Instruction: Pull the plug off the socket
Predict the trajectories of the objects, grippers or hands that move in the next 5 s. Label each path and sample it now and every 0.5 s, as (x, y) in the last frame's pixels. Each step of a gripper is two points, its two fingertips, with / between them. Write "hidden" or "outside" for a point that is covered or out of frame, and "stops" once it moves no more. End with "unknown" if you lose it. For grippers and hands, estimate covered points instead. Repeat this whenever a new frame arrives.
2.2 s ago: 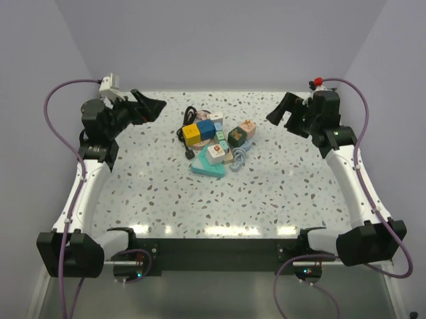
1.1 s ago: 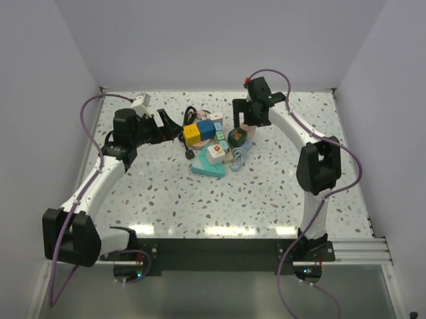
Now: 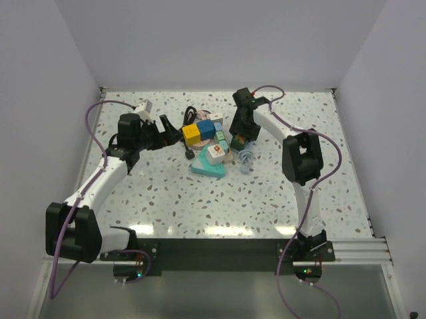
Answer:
dark green cube plug: (239, 142) (246, 153) (235, 156) (219, 158) (226, 156) (229, 156) (231, 156) (237, 153) stops
round light blue socket with cord: (244, 146) (243, 155) (231, 158) (216, 159) (224, 157) (227, 156) (230, 156) stops
teal triangular socket: (208, 165) (208, 165) (197, 168) (184, 173) (179, 174) stops
white cube plug with orange picture: (215, 154) (215, 154) (202, 157) (186, 160) (180, 161) stops
beige power strip with small pastel plugs: (222, 141) (222, 141) (211, 141) (197, 140) (192, 140) stops
plain white cube plug: (216, 119) (216, 119) (211, 120) (204, 121) stops
yellow cube plug: (192, 134) (192, 134) (185, 129) (177, 123) hidden hidden (170, 121) stops
blue cube plug: (206, 130) (206, 130) (198, 128) (187, 125) (185, 124) hidden hidden (182, 124) stops
round pink socket: (199, 139) (199, 139) hidden hidden hidden hidden hidden (175, 131) stops
black power cord: (187, 130) (187, 130) (187, 122) (187, 113) stops
robot's left gripper: (165, 140)/(182, 135) (179, 148)/(195, 145) (175, 144)/(193, 140) (175, 145)/(193, 140) (197, 149)/(214, 146) (205, 146)/(222, 144) (205, 148)/(222, 145) (208, 156)/(224, 153) (216, 153)/(229, 148) (219, 149)/(227, 145) (222, 148)/(227, 145)
robot's right gripper: (235, 136)/(249, 141) (239, 152)/(253, 151) (221, 148)/(234, 146) (195, 155)/(210, 152) (223, 152)/(243, 151) (227, 147)/(248, 145) (224, 156)/(239, 154) (230, 153)/(244, 154) (229, 152)/(241, 154) stops

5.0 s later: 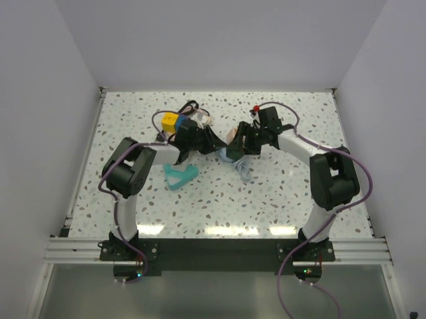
dark green cube plug: (236, 152) (239, 154) (253, 145) (280, 145) (312, 150) (316, 150) (309, 148) (308, 148) hidden hidden hidden
pink cube plug: (234, 136) (238, 139) (234, 139) (233, 140) (233, 142) (234, 143) (235, 144) (235, 146) (237, 148) (241, 146) (242, 147)
robot's right gripper: (228, 150)/(239, 154) (232, 153)/(245, 157) (243, 147)/(255, 151) (286, 147)/(300, 153) (317, 148)/(330, 154) (316, 142)/(336, 152) (260, 126)/(278, 135) (228, 139)/(246, 147) (226, 148)/(239, 153) (233, 146)/(246, 149) (234, 147)/(246, 150)

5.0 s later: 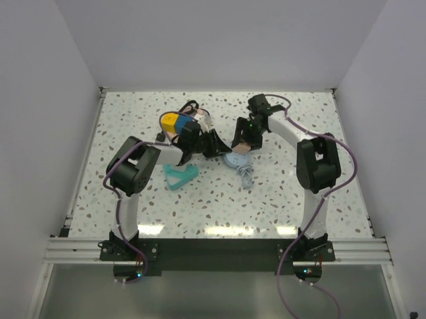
pink cube plug: (242, 147) (247, 144) (271, 134) (295, 124) hidden hidden hidden hidden hidden hidden hidden
round light blue socket with cord: (236, 159) (240, 158) (238, 157) (236, 156) (237, 153) (238, 150) (238, 143) (232, 106) (214, 91) (212, 99) (210, 101)
robot's left gripper: (225, 153)/(230, 151) (229, 151)/(233, 149) (226, 154)/(230, 152) (224, 153)/(228, 151) (224, 153)/(229, 151) (225, 152)/(229, 150) (230, 141)/(234, 139) (221, 105)/(224, 101) (207, 93)/(209, 88) (203, 101)/(209, 87) (177, 95)/(192, 85)
robot's right gripper: (234, 147)/(246, 150) (239, 145)/(250, 149) (239, 148)/(251, 153) (282, 115)/(295, 120) (309, 127)/(323, 135) (310, 117)/(329, 129) (261, 146)/(281, 155) (257, 145)/(276, 153) (256, 150)/(274, 158) (255, 149)/(274, 158) (225, 148)/(244, 151)

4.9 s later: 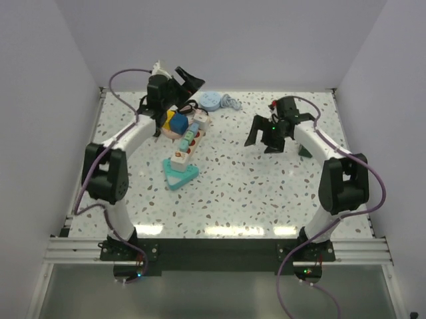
teal triangular socket: (179, 174) (179, 174) (178, 174) (186, 181) (205, 178) (210, 177) (214, 176) (221, 169) (226, 163) (226, 160) (226, 151)
white cube plug with orange picture: (180, 161) (180, 161) (179, 161) (191, 170) (214, 168) (220, 167) (225, 167) (232, 160) (237, 156) (237, 152) (239, 143)
robot's left gripper: (190, 93)/(203, 82) (158, 134)/(174, 123) (149, 153)/(166, 142) (152, 159)/(169, 149) (186, 174)/(202, 171) (196, 170)/(208, 168) (205, 171)/(212, 170) (211, 162)/(217, 161) (218, 154)/(224, 154) (217, 156)/(223, 155) (217, 146)/(223, 145)
robot's right gripper: (244, 145)/(263, 152) (186, 168)/(203, 161) (171, 166)/(185, 153) (184, 175)/(194, 167) (206, 170)/(219, 167) (210, 169)/(222, 167) (215, 169)/(226, 167) (223, 160)/(234, 160) (231, 151)/(243, 152) (229, 154)/(241, 155) (229, 144)/(242, 144)

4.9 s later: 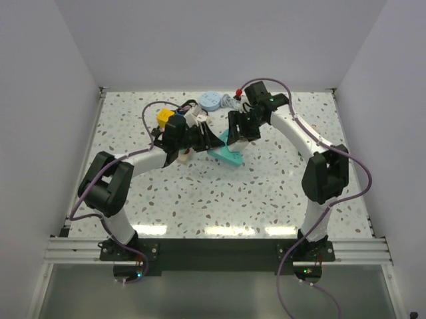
teal triangular socket: (226, 151) (227, 152) (224, 152) (226, 152) (226, 152) (226, 151) (221, 153) (217, 156) (220, 151) (228, 134) (235, 117)
white cube plug with orange picture: (238, 142) (242, 144) (237, 144) (241, 145) (241, 145) (242, 143) (237, 145) (257, 142) (294, 147) (312, 166) (309, 183)
robot's left gripper: (218, 145)/(223, 144) (219, 145)/(225, 143) (216, 147)/(221, 145) (219, 146)/(224, 144) (218, 147)/(224, 145) (218, 146)/(223, 144) (216, 144)/(222, 142) (207, 152)/(212, 150) (211, 148)/(215, 145) (221, 132)/(225, 129) (229, 112)/(232, 109)
robot's right gripper: (229, 143)/(242, 142) (233, 143)/(244, 145) (225, 147)/(239, 145) (234, 144)/(245, 146) (232, 145)/(244, 146) (234, 143)/(245, 145) (233, 142)/(243, 145) (220, 148)/(233, 147) (284, 151)/(298, 157) (309, 161)/(321, 170) (307, 158)/(325, 172)

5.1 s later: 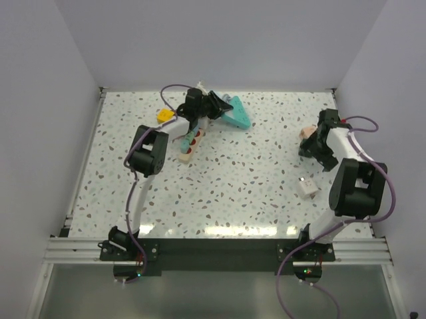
beige power strip with small pastel plugs: (192, 140) (192, 140) (192, 140) (192, 140) (192, 140) (194, 142) (208, 156) (212, 159) stops
plain white cube plug: (201, 122) (201, 122) (201, 122) (201, 122) (201, 122) (202, 122) (212, 133) (213, 136) (211, 133) hidden hidden
robot's left gripper: (228, 110)/(232, 107) (220, 105)/(226, 95) (215, 98)/(224, 86) (184, 107)/(202, 104) (178, 136)/(192, 138) (187, 143)/(193, 144) (201, 160)/(207, 159) (202, 174)/(222, 170) (176, 146)/(195, 138) (172, 163)/(191, 154) (177, 168)/(195, 160)
robot's right gripper: (306, 155)/(324, 170) (300, 139)/(317, 155) (281, 134)/(300, 146) (266, 134)/(285, 144) (261, 137)/(279, 146) (256, 140)/(275, 148) (243, 146)/(262, 152) (229, 140)/(249, 144) (207, 137)/(228, 136) (207, 139)/(226, 138) (208, 141)/(220, 141)

